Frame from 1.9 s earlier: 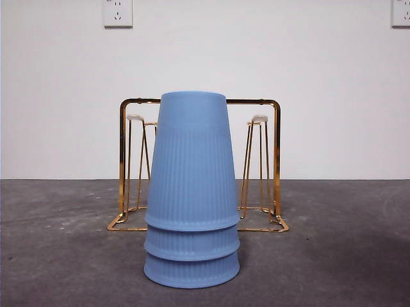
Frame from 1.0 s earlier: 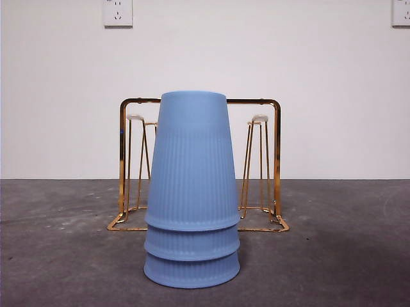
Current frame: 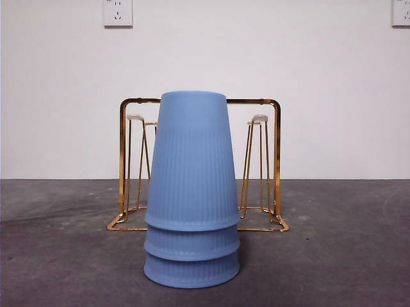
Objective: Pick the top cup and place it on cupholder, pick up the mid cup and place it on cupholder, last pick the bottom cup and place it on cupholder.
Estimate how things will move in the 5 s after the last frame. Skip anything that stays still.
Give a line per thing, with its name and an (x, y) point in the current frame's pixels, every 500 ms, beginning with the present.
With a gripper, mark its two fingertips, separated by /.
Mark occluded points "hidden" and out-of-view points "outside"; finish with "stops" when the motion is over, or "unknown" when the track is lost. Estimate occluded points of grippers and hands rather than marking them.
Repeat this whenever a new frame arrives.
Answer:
blue ribbed cup: (192, 163) (192, 163) (192, 163) (192, 163) (192, 163) (192, 163) (192, 163) (190, 163) (190, 104) (205, 45) (261, 74)
blue ribbed cup: (192, 192) (192, 192) (192, 192) (192, 192) (192, 192) (192, 192) (192, 192) (190, 191) (186, 191) (182, 196) (182, 196)
blue ribbed cup: (192, 219) (192, 219) (192, 219) (192, 219) (192, 219) (192, 219) (192, 219) (189, 219) (186, 219) (182, 223) (182, 223)
right gripper: outside outside (280, 0)/(322, 12) (242, 0)/(286, 5) (200, 23)/(242, 52) (167, 62)/(210, 95) (159, 96)/(208, 121) (161, 103)/(205, 120) (163, 46)/(204, 66) (181, 2)/(221, 12) (243, 32)/(278, 39)

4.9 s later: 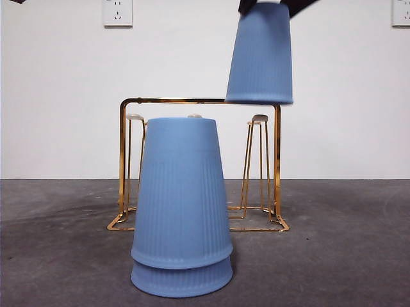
blue ribbed cup: (261, 56) (263, 143) (263, 151) (262, 157) stops
blue ribbed cup: (182, 196) (182, 196) (182, 196) (182, 196) (182, 196) (182, 196) (181, 195) (186, 134) (165, 61) (134, 55) (130, 116)
left gripper: (22, 3)/(69, 0) (23, 3)/(69, 0) (37, 10)/(85, 0) (70, 31)/(121, 11) (148, 98)/(208, 68) (160, 140)/(219, 135) (161, 139)/(207, 139) (161, 85)/(210, 80) (160, 54)/(212, 45) (106, 52)/(145, 49) (112, 84)/(150, 82)
right gripper: (242, 13)/(278, 22) (247, 102)/(278, 106) (254, 73)/(293, 84) (275, 39)/(319, 59) (333, 14)/(377, 44) (345, 55)/(391, 93) (340, 51)/(386, 89) stops

